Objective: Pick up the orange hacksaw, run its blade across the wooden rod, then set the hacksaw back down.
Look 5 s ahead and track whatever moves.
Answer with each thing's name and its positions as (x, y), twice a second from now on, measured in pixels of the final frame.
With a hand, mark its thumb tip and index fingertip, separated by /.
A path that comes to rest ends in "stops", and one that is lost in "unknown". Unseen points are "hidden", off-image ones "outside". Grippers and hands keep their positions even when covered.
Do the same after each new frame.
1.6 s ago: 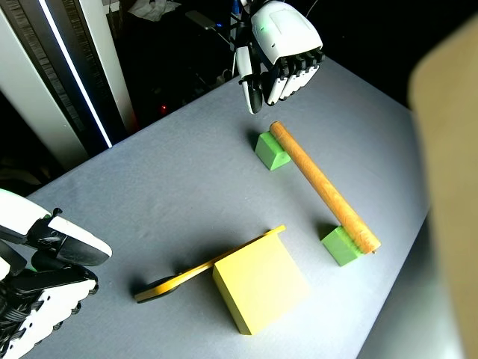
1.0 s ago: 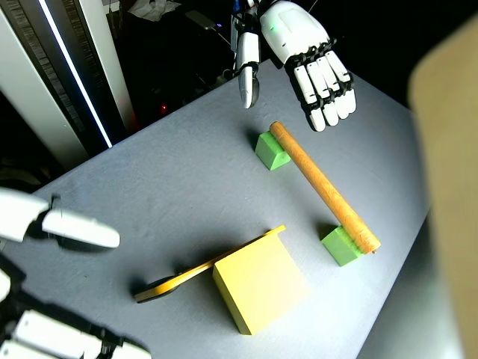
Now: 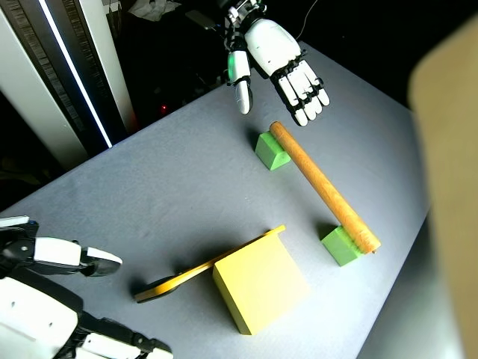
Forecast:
orange hacksaw: (203, 268) (203, 268) (203, 268) (203, 268) (203, 268) (200, 262) (194, 245) (201, 222) (250, 189) (294, 157) (288, 174)
left robot hand: (120, 263)/(171, 354) (142, 261)/(188, 341) (164, 260)/(205, 329) (180, 245)/(218, 304) (184, 249)/(220, 300) (186, 252)/(209, 277) (184, 237)/(199, 253) (192, 214)/(213, 230) (245, 180)/(276, 204) (286, 140)/(325, 158) (278, 157)/(313, 179)
right robot hand: (245, 113)/(302, 125) (229, 116)/(286, 130) (214, 120)/(269, 135) (209, 122)/(265, 137) (212, 124)/(267, 139) (214, 127)/(268, 142) (213, 129)/(267, 145) stops

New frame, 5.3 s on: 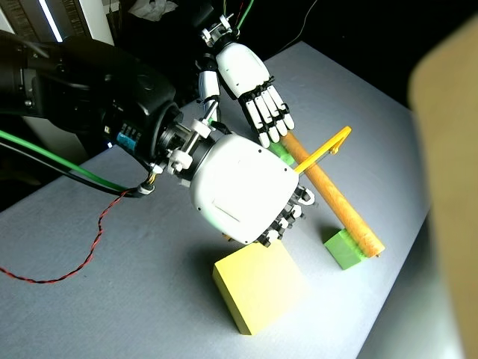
orange hacksaw: (284, 185) (287, 178) (290, 171) (293, 165) (296, 161) (300, 157) (273, 191) (283, 172) (283, 161) (245, 172) (221, 184)
left robot hand: (273, 167)/(306, 191) (279, 160)/(311, 180) (284, 154)/(315, 168) (289, 148)/(319, 159) (292, 143)/(322, 153) (296, 138)/(326, 147) (266, 172)/(294, 194) (279, 151)/(308, 167) (284, 135)/(318, 147) (243, 140)/(284, 170) (214, 158)/(253, 189)
right robot hand: (214, 130)/(266, 147) (214, 130)/(266, 147) (214, 130)/(266, 147) (214, 130)/(267, 147) (215, 131)/(267, 147) (215, 131)/(267, 147) (217, 132)/(267, 147) (215, 131)/(267, 147) (215, 131)/(267, 147) (217, 130)/(269, 147) (222, 125)/(276, 143)

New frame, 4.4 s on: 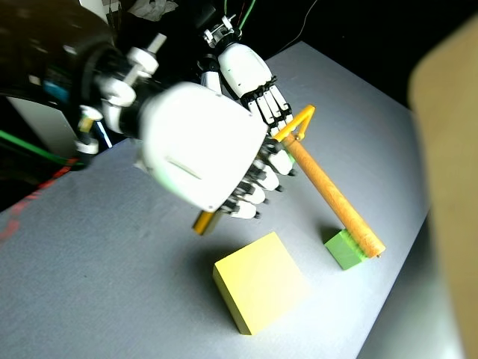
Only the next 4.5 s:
orange hacksaw: (250, 169) (226, 182) (201, 195) (181, 204) (179, 200) (178, 199) (177, 197) (176, 195) (175, 193) (174, 192)
left robot hand: (249, 137)/(290, 166) (220, 155)/(259, 185) (192, 173)/(228, 205) (172, 187)/(206, 221) (186, 188)/(215, 228) (187, 186)/(213, 229) (188, 183)/(211, 231) (176, 192)/(190, 237) (153, 209)/(156, 245) (131, 225)/(122, 254)
right robot hand: (216, 131)/(267, 147) (221, 126)/(274, 144) (225, 121)/(281, 140) (226, 115)/(285, 138) (213, 111)/(276, 140) (209, 113)/(265, 135) (204, 115)/(255, 130) (208, 117)/(249, 126) (217, 119)/(246, 123) (226, 120)/(243, 120)

